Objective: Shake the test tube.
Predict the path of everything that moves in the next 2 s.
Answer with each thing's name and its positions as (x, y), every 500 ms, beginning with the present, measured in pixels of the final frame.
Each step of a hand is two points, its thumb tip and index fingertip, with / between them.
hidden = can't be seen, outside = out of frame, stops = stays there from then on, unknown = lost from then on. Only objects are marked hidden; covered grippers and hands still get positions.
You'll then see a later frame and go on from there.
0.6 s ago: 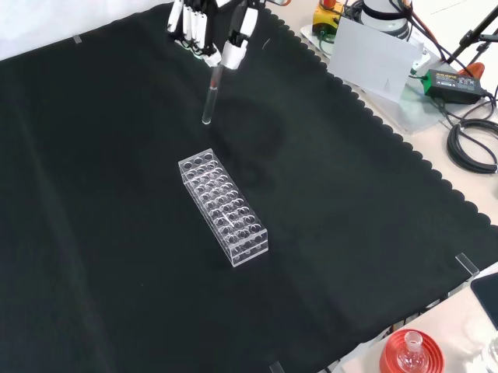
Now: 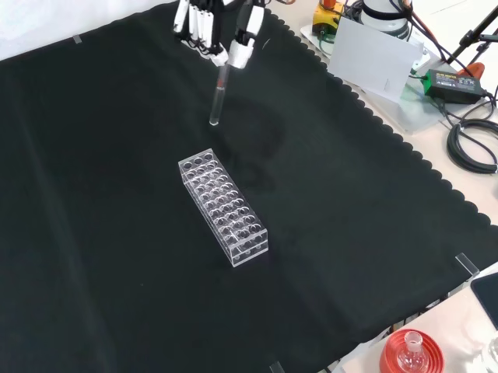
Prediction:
glass test tube: (220, 91) (264, 117) (236, 100) (235, 105) (241, 114)
white five-fingered robot hand: (233, 64)/(224, 63) (276, 82)/(268, 82) (248, 72)/(239, 72) (247, 78)/(237, 78) (252, 87)/(243, 87)

